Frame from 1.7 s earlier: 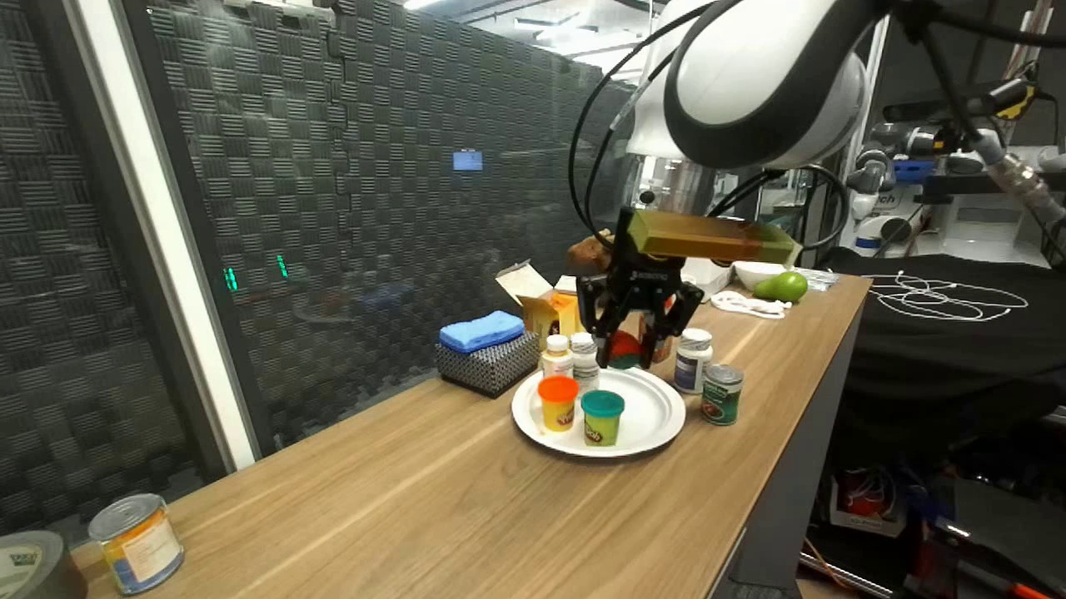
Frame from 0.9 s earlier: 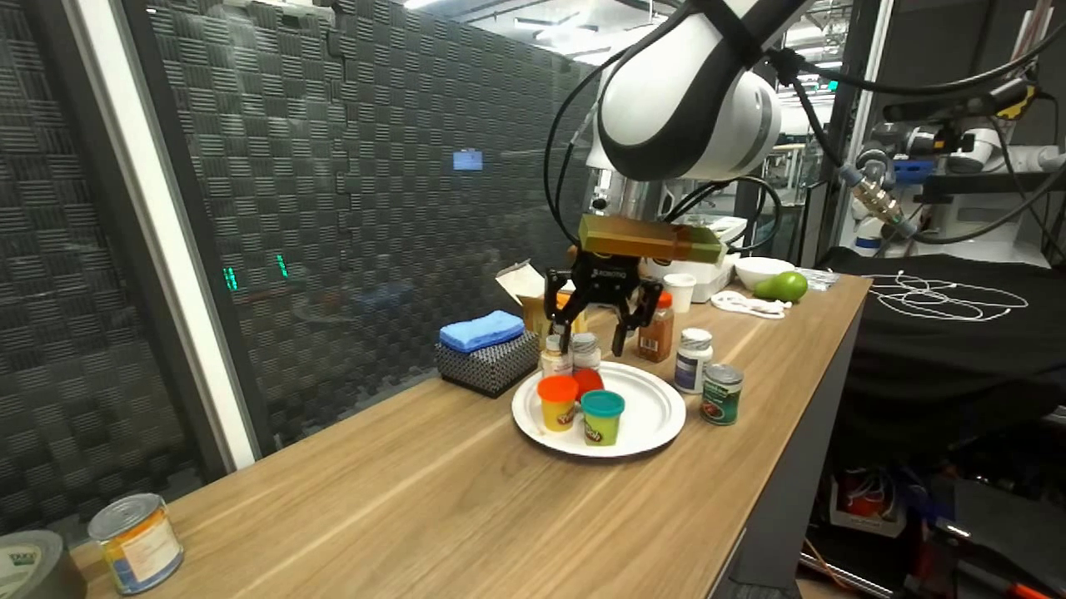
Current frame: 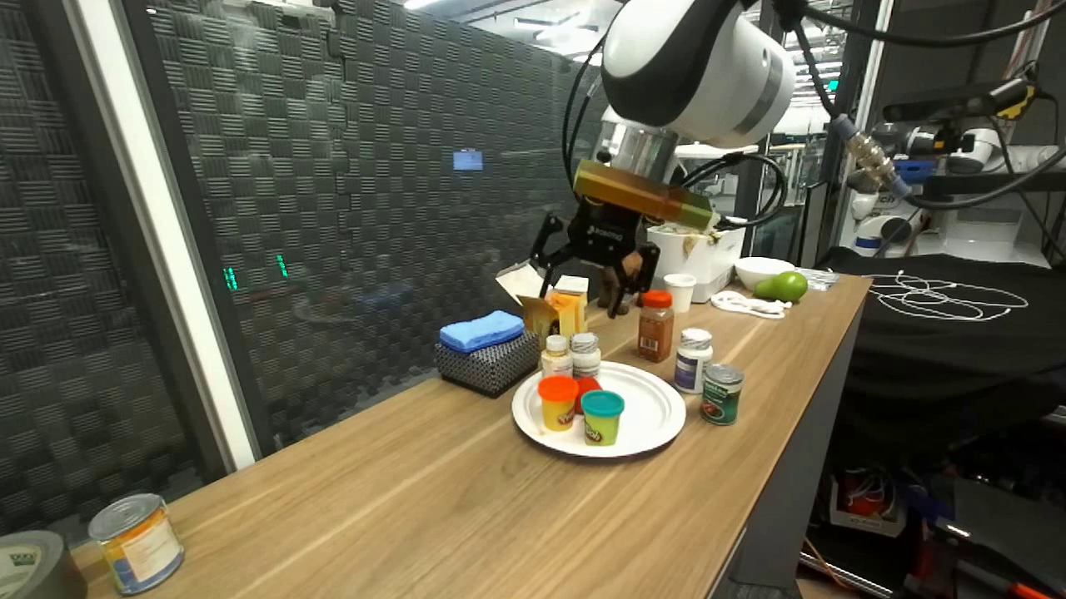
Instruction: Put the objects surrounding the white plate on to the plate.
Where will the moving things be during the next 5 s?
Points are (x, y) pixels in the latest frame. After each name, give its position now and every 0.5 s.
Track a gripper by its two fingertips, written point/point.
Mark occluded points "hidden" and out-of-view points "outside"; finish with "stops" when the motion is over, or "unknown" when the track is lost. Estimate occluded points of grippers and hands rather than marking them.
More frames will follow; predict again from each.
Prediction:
spice bottle with red cap: (655, 328) (655, 328) (655, 328) (655, 328) (655, 328) (655, 328) (655, 328) (651, 320) (639, 307) (632, 322) (633, 348)
gripper: (609, 316)/(545, 299) (618, 273)/(558, 247) (627, 275)/(568, 252) (657, 280)/(601, 265) (674, 286)/(619, 273) (681, 291)/(627, 279) (674, 304)/(626, 295) (666, 306)/(638, 300) (652, 282)/(624, 275) (650, 304)/(617, 299) (653, 325)/(618, 319)

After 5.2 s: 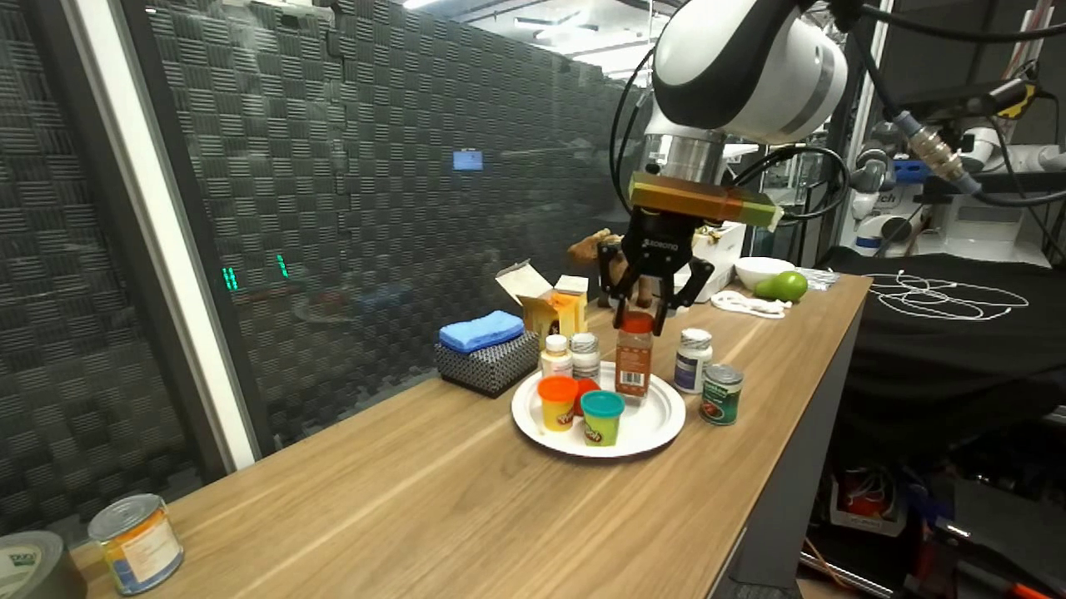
white bottle with purple label: (691, 361) (691, 361) (691, 361) (691, 361) (691, 361) (691, 361) (691, 361) (691, 361) (687, 351) (682, 340) (671, 343)
gripper: (654, 334)/(619, 328) (641, 340)/(607, 332) (641, 346)/(607, 339) (654, 304)/(594, 286) (705, 277)/(646, 261) (727, 309)/(665, 297) (724, 333)/(661, 322) (720, 342)/(659, 332) (705, 347)/(674, 342) (702, 327)/(672, 321) (692, 329)/(660, 323)

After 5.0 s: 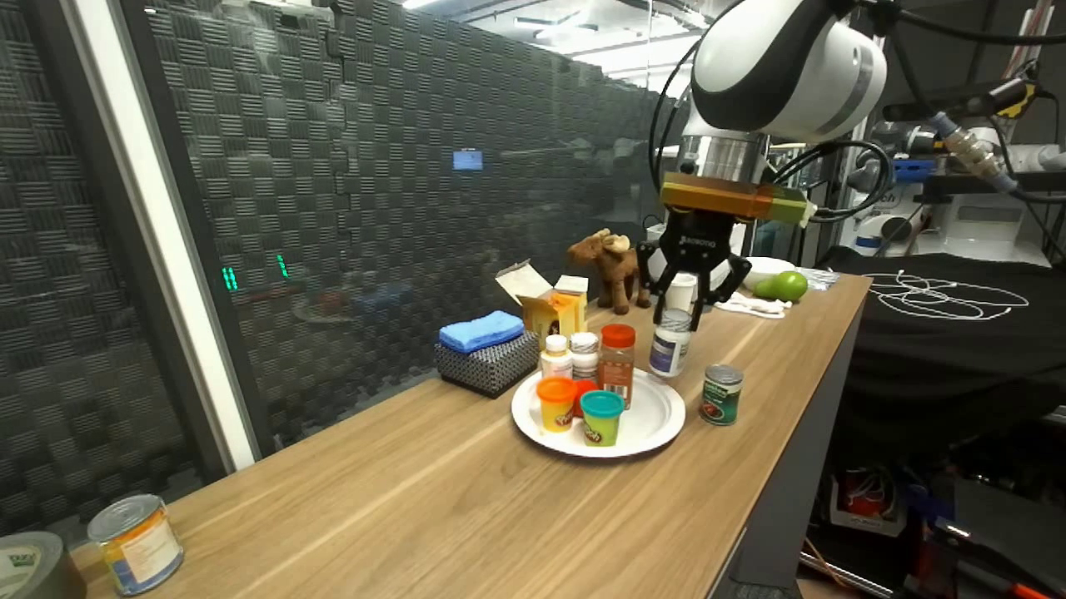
white bottle with purple label: (671, 343) (668, 369) (663, 382) (646, 391) (620, 399) (605, 396) stops
Play-Doh tub with teal lid: (601, 418) (601, 418) (598, 418) (590, 415) (580, 411) stops
gripper: (692, 329)/(660, 323) (689, 353)/(654, 350) (686, 366)/(652, 365) (669, 370)/(635, 370) (639, 378)/(606, 380) (622, 378)/(590, 379) (643, 358)/(579, 361) (712, 309)/(653, 315) (774, 316)/(720, 321) (768, 336)/(724, 345) (755, 361)/(715, 377)

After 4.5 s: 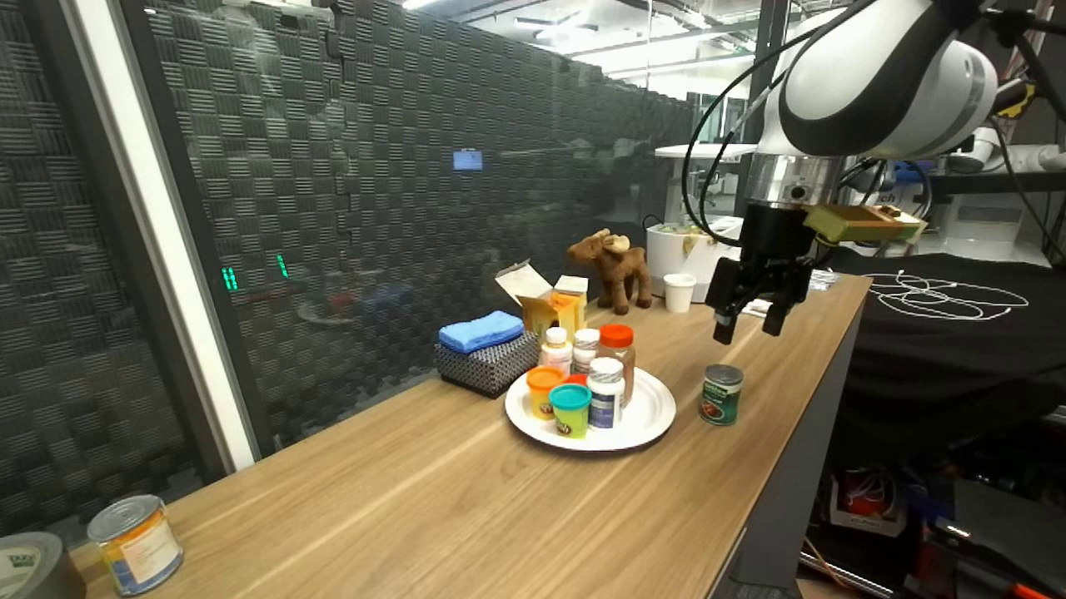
green tin can: (720, 394) (720, 394) (720, 394) (713, 386) (701, 373) (682, 374) (656, 388) (643, 389) (631, 390) stops
gripper: (769, 334)/(724, 344) (755, 359)/(716, 375) (751, 376)/(713, 395) (723, 379)/(704, 389) (715, 358)/(696, 369) (697, 359)/(678, 372) (668, 372)/(647, 384) (649, 377)/(627, 387) (646, 374)/(624, 383) (650, 379)/(627, 389) (667, 355)/(622, 371)

